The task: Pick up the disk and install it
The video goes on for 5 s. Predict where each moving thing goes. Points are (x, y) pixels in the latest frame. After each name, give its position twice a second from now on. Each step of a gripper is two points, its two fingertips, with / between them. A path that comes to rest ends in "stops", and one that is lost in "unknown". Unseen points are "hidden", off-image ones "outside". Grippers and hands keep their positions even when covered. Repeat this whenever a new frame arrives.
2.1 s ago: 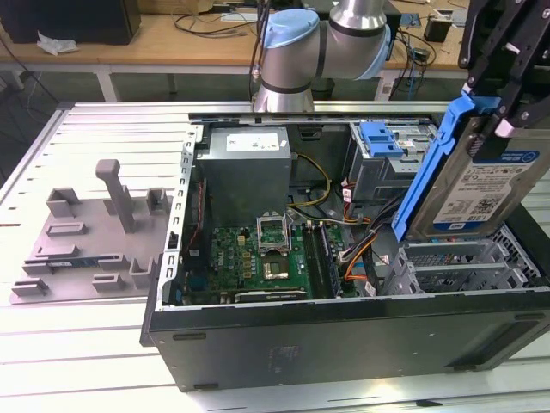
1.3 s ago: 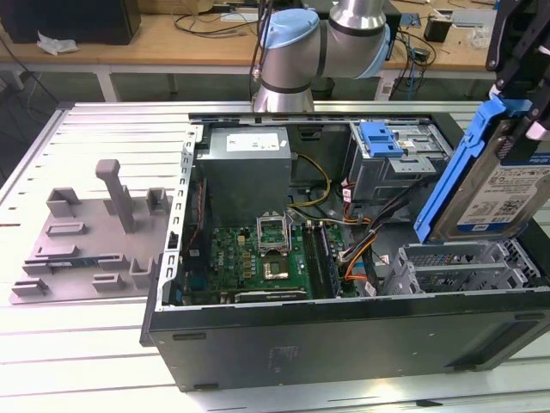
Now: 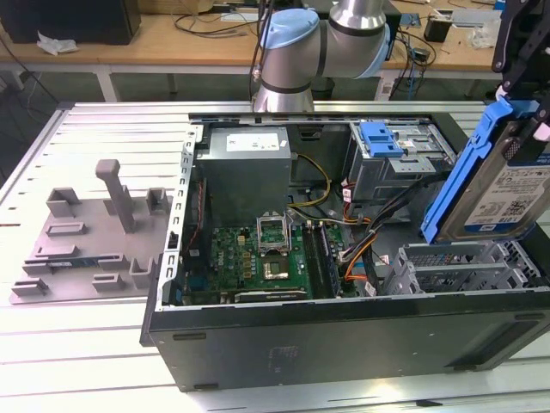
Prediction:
hard drive in blue caddy: (515, 172) (511, 173) (509, 174) (508, 176) (506, 174) (505, 173) (503, 172) stops
gripper: (496, 135)/(514, 155) (491, 136)/(509, 156) (490, 138)/(507, 158) (490, 138)/(506, 158) (485, 136)/(501, 155) (485, 136)/(501, 155) (484, 136)/(501, 155) (484, 136)/(501, 155) (483, 136)/(500, 155) stops

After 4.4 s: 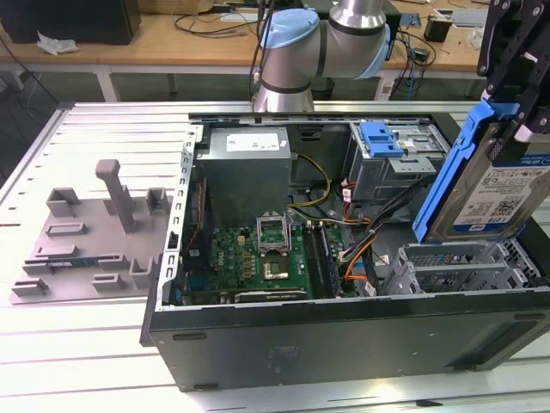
hard drive in blue caddy: (501, 173) (500, 175) (499, 176) (499, 178) (498, 179) (498, 181) (498, 182) (497, 183) stops
gripper: (482, 137)/(499, 156) (481, 138)/(498, 158) (480, 140)/(497, 159) (479, 142)/(495, 161) (478, 144)/(495, 163) (478, 145)/(494, 164) (478, 147)/(494, 166) (477, 148)/(493, 167) stops

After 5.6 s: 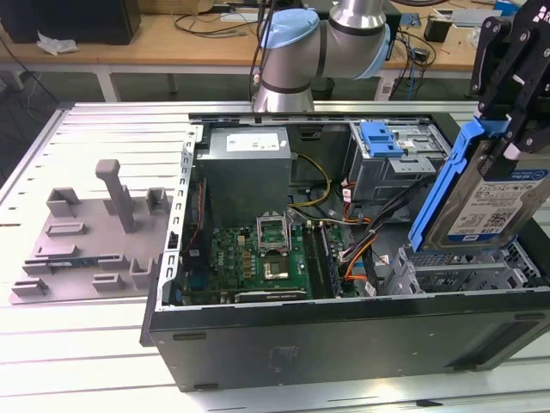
hard drive in blue caddy: (494, 187) (493, 189) (492, 191) (491, 193) (490, 196) stops
gripper: (475, 152)/(490, 171) (474, 154)/(489, 173) (473, 156)/(488, 176) (472, 159)/(487, 178) (470, 162)/(484, 182) (469, 165)/(483, 184) (467, 167)/(481, 187) (466, 170)/(479, 189) (466, 169)/(480, 188) (471, 162)/(485, 181) (472, 159)/(487, 178)

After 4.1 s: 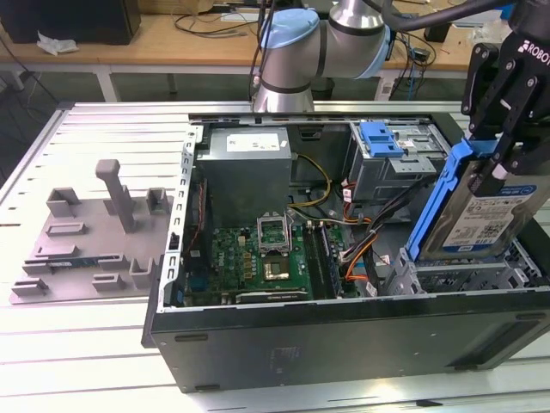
hard drive in blue caddy: (486, 200) (488, 199) (489, 198) (490, 197) (491, 196) (490, 197) (487, 201) (484, 205) (481, 209) (477, 215) (474, 221)
gripper: (467, 168)/(481, 187) (471, 160)/(486, 180) (472, 159)/(487, 178) (473, 160)/(488, 179) (473, 161)/(487, 180) (470, 164)/(485, 183) (468, 169)/(481, 189) (465, 174)/(479, 194) (463, 179)/(476, 198) (460, 184)/(473, 203) (456, 190)/(469, 209)

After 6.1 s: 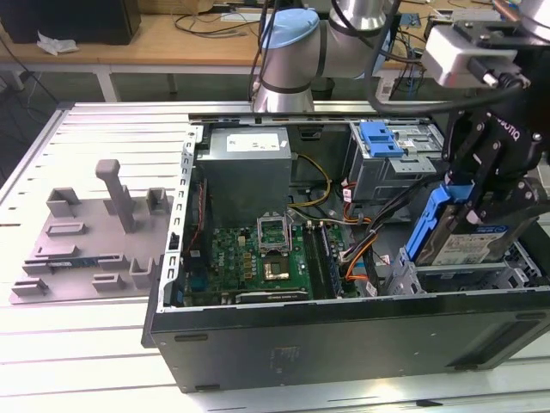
hard drive in blue caddy: (464, 235) (455, 249) (437, 277) stops
gripper: (446, 207)/(457, 227) (442, 213)/(453, 233) (440, 209)/(456, 238) (440, 209)/(456, 238) (440, 209)/(456, 238) (440, 209)/(456, 239) (439, 206)/(456, 233) (432, 192)/(448, 216) (425, 179)/(441, 200) (422, 171)/(438, 189) (430, 170)/(448, 186)

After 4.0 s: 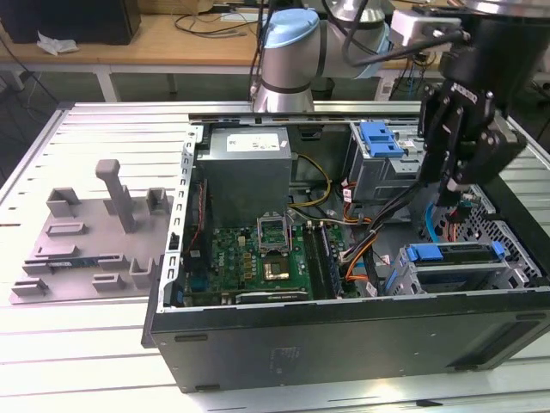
gripper: (425, 179)/(441, 200) (422, 171)/(438, 189) (430, 170)/(448, 186) (441, 171)/(460, 185) (457, 170)/(478, 182) (469, 170)/(492, 182) (469, 172)/(492, 182) (471, 176)/(488, 184) (467, 179)/(482, 187) (462, 183)/(475, 191) (466, 187)/(478, 193)

